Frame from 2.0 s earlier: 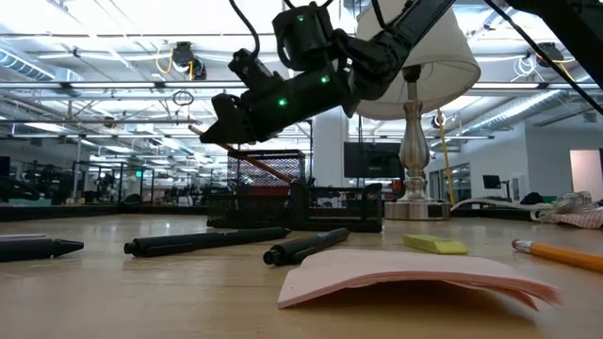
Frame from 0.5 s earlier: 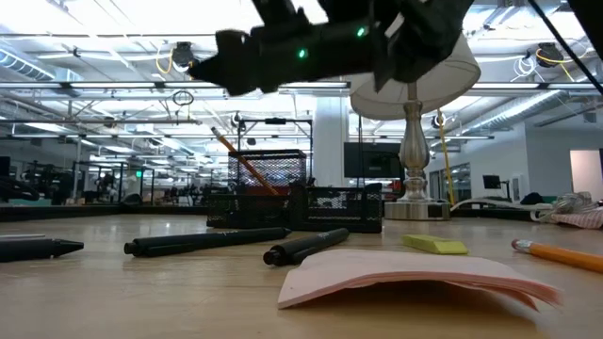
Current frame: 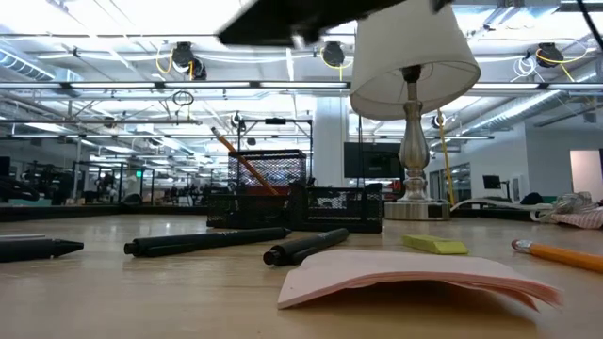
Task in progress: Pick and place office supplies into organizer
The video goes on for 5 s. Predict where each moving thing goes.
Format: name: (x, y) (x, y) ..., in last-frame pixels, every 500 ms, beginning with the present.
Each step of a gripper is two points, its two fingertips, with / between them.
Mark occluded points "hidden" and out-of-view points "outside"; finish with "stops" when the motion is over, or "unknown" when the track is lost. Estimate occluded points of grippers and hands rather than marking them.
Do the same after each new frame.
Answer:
robot's left gripper: outside outside outside outside outside (179, 5)/outside (200, 117)/(203, 102) (240, 163)/(250, 158) (259, 213)/(279, 208) (251, 229)/(275, 229) (250, 239)/(267, 240)
robot's right gripper: (224, 39)/(229, 42) (346, 48)/(350, 56) (407, 4)/(407, 16) outside (466, 3)/(461, 10) (462, 35)/(459, 40) stops

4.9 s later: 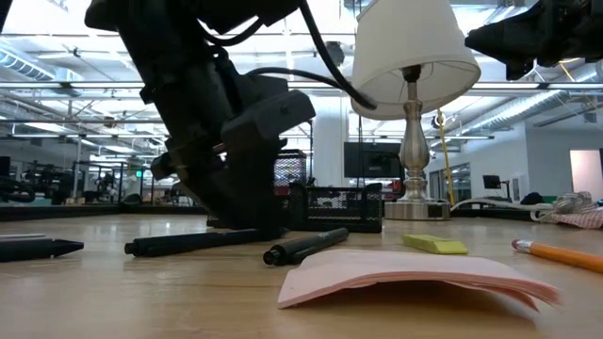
black pen: (207, 241) (194, 238) (184, 234) (207, 169) (236, 71) (271, 79) (286, 100) (288, 124) (290, 148) (291, 168) (291, 168)
robot's left gripper: (249, 238)/(270, 240) (258, 239)/(261, 239) (257, 223)/(259, 224) (275, 150)/(277, 149) (278, 54)/(280, 53) (297, 63)/(299, 63) (306, 75)/(308, 75) (288, 83)/(290, 81) (290, 86)/(293, 83) (304, 70)/(306, 61) (231, 132)/(238, 109)

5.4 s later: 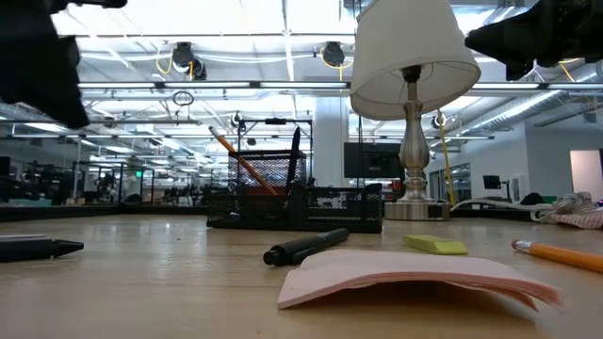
black pen: (8, 250) (6, 250) (4, 250) (5, 248) (43, 218) (127, 144) (207, 94) (246, 92) (269, 96) (267, 109) (274, 139)
robot's left gripper: (96, 126)/(89, 103) (28, 234)/(8, 226) (35, 263)/(14, 270) (44, 264)/(36, 267) (109, 231)/(108, 232) (187, 130)/(188, 130) (237, 73)/(240, 73) (281, 62)/(284, 61) (287, 78)/(290, 77) (276, 86)/(279, 84) (282, 90)/(285, 87)

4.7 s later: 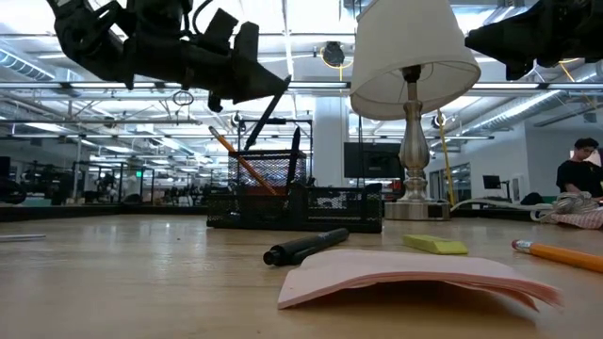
black pen: (267, 114) (279, 156) (280, 168) (278, 172) (276, 177) stops
robot's left gripper: (281, 86)/(283, 84) (279, 95)/(286, 88) (283, 103)/(290, 91) (214, 88)/(216, 67) (92, 100)/(79, 65) outside outside outside outside outside outside

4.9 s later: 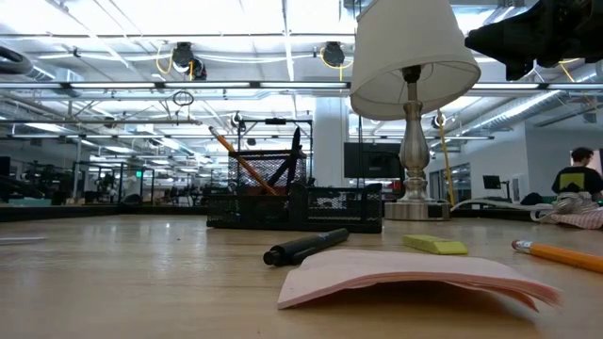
red-handled scissors: (2, 240) (4, 245) (6, 235) (44, 193) (82, 150) (127, 109) (204, 45) (264, 7) (264, 2) (266, 0) (269, 0)
robot's left gripper: outside outside outside outside outside (78, 113)/(78, 113) (186, 44)/(187, 42) outside outside outside outside
robot's right gripper: (461, 37)/(458, 41) (461, 36)/(458, 41) (461, 36)/(458, 41) (461, 36)/(458, 41) (461, 36)/(458, 41) (461, 36)/(458, 41) (461, 36)/(458, 41) (461, 37)/(458, 41) (461, 37)/(458, 41) (458, 18)/(456, 25) (441, 34)/(438, 36)

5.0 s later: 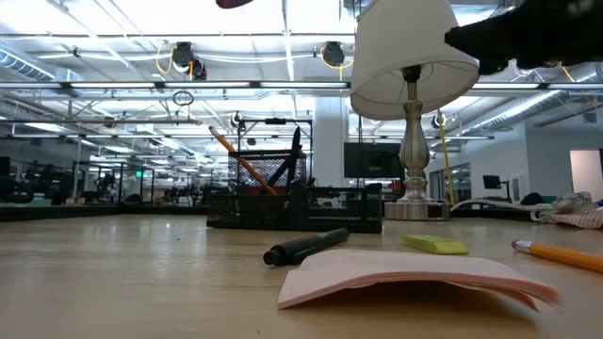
red-handled scissors: (269, 0) (269, 0) (271, 0) (272, 0) (275, 1) (279, 5) (282, 10) (285, 12) (282, 5) (280, 20) (285, 11)
robot's right gripper: (441, 34)/(438, 36) outside outside outside (272, 7)/outside outside (275, 3)/outside outside outside outside/(276, 0) outside

